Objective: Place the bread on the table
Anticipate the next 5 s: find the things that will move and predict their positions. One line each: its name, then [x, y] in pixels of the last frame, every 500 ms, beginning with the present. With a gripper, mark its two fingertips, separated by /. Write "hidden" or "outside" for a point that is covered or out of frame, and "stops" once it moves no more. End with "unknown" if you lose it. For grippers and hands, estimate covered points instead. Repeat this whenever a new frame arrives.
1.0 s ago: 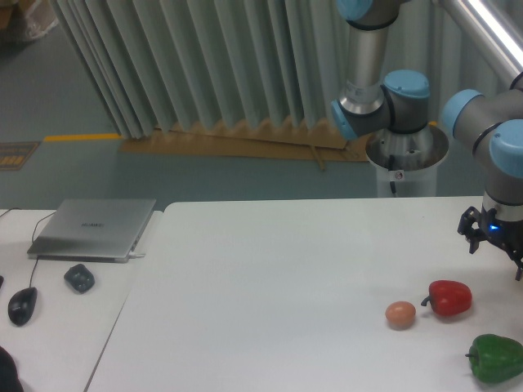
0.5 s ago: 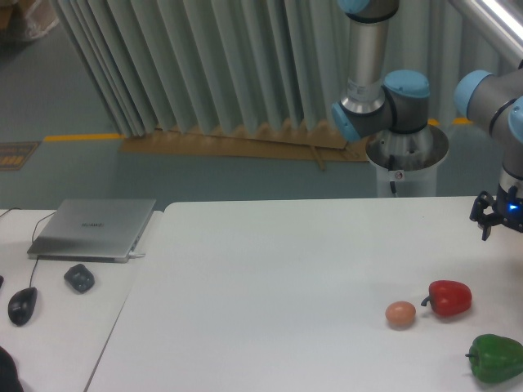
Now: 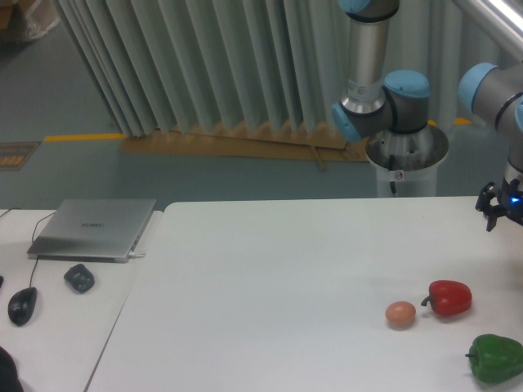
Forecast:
gripper: outside/[492, 229] outside/[499, 225] outside/[521, 213] outside outside outside outside outside outside outside outside

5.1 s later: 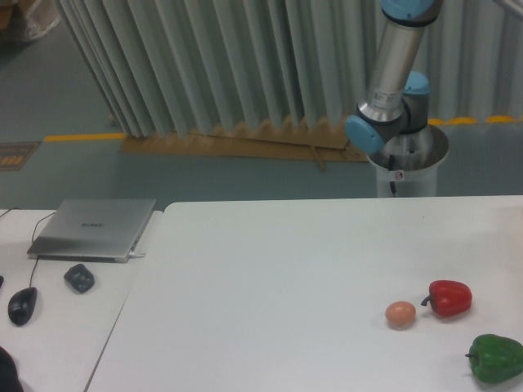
golden bread loaf: hidden hidden hidden hidden hidden [520, 224] [513, 256] [507, 276] [492, 297] [482, 300] [482, 300]
gripper: outside outside outside outside outside outside/[521, 213] [520, 250]/[505, 244] [521, 263]/[505, 257] outside/[487, 248] outside/[488, 246] outside/[511, 240]

